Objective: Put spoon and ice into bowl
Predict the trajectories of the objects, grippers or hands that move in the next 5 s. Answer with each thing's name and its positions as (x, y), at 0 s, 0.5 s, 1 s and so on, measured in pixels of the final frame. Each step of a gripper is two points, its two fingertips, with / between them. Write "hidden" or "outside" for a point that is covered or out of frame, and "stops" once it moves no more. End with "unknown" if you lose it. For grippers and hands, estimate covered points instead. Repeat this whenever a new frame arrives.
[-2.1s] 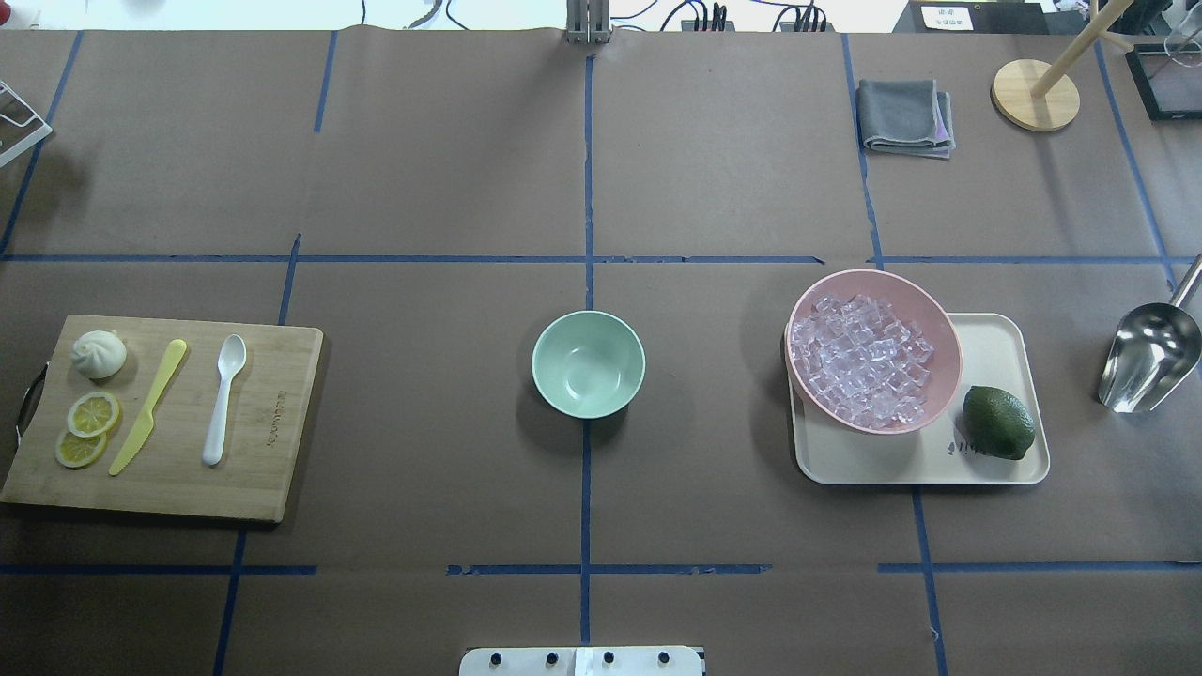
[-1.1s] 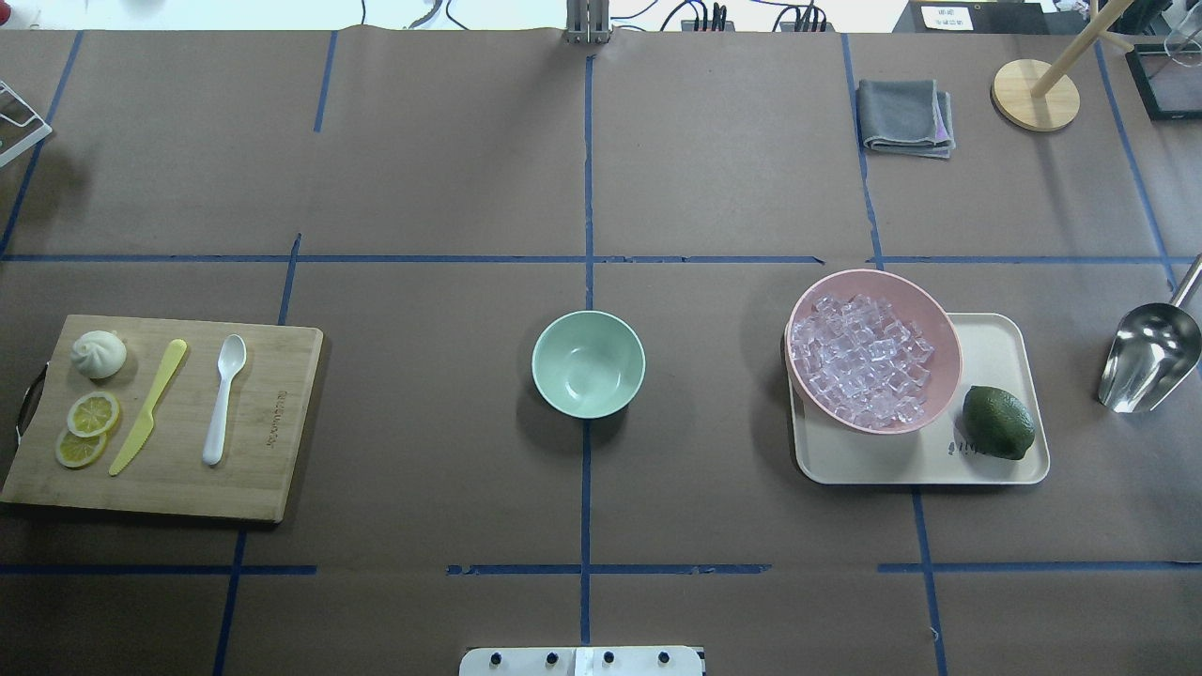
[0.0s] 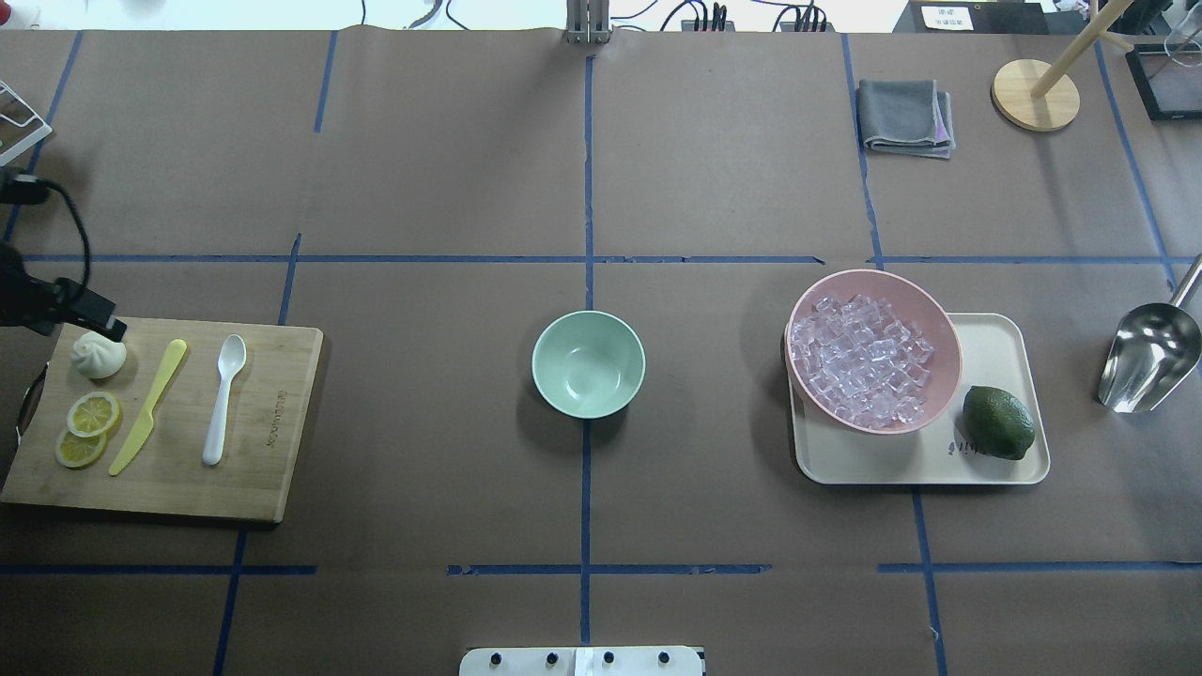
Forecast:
white plastic spoon: (223, 396) (223, 396) (223, 396) (223, 396) (266, 389) (383, 368) (493, 350) (551, 360) (598, 372) (594, 392) (594, 392)
robot's left gripper: (94, 342)/(161, 348) (173, 370)/(238, 377) (207, 385)/(263, 391) (219, 393)/(238, 395) (233, 392)/(243, 393) (336, 344)/(347, 343) (503, 351)/(514, 350) (597, 360)/(608, 359) (595, 365)/(606, 364) (574, 361)/(623, 359) (538, 314)/(610, 306)
robot's right gripper: outside outside outside outside outside outside outside (1178, 252)/outside (1079, 251)/(1143, 262) (1007, 266)/(1071, 280) (918, 265)/(985, 281)

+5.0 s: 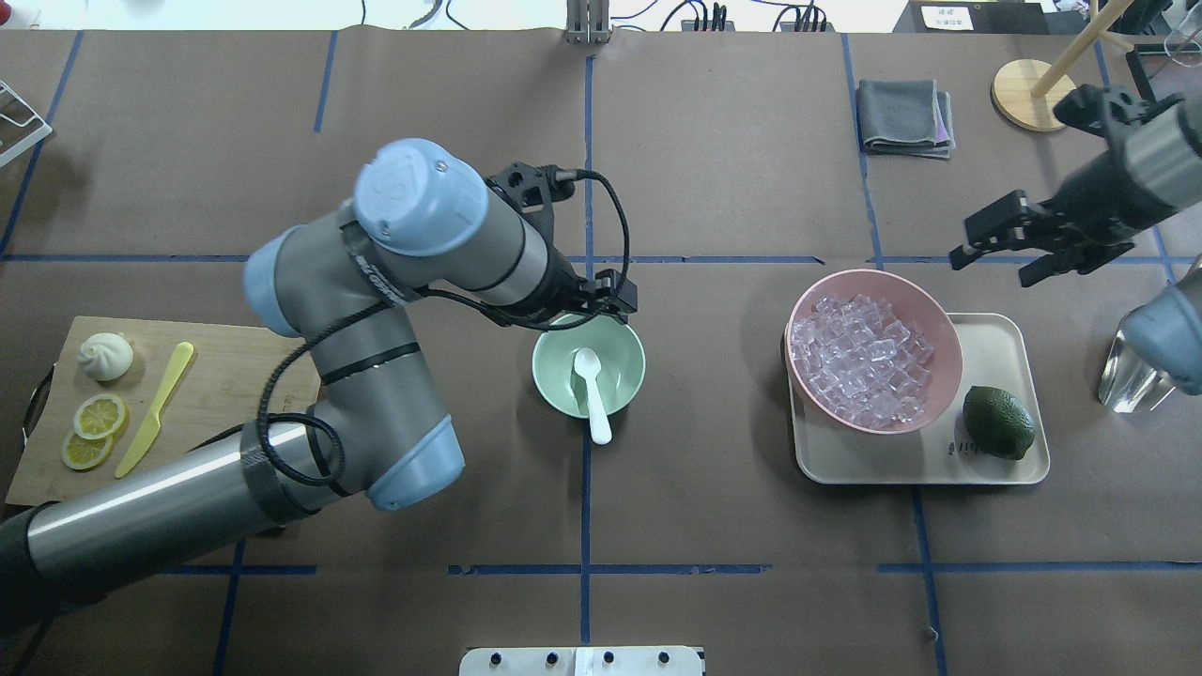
clear ice cube: (879, 349) (879, 349) (879, 349) (879, 349) (878, 349) (863, 347) (734, 332) (652, 330) (632, 337) (611, 344) (591, 351)
robot's left gripper: (535, 312)/(607, 304) (507, 305)/(579, 296) (497, 307)/(569, 297) (494, 308)/(566, 298) (491, 310)/(563, 299) (487, 301)/(559, 290) (435, 292)/(507, 279) (397, 290)/(469, 277) (365, 300)/(436, 286) (230, 306)/(302, 301) (83, 307)/(155, 316)
robot's right gripper: (906, 266)/(973, 283) (828, 295)/(896, 308) (851, 318)/(917, 329) (854, 338)/(911, 347) (869, 346)/(887, 349) (847, 343)/(866, 346) (719, 321)/(738, 327) (615, 325)/(634, 332) (584, 338)/(617, 349) (671, 262)/(741, 293) (995, 157)/(1061, 197)

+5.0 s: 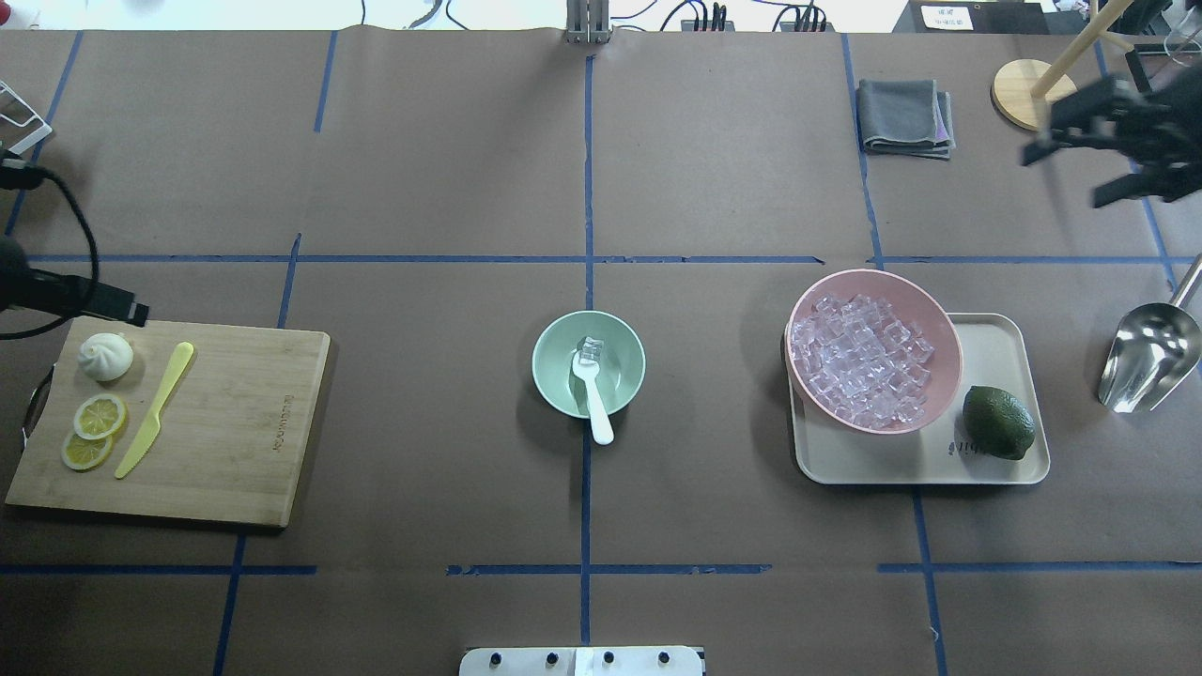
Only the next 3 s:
robot's left gripper: (71, 306)/(144, 316) outside outside outside outside stops
robot's right gripper: (1021, 162)/(1087, 200) outside outside outside stops

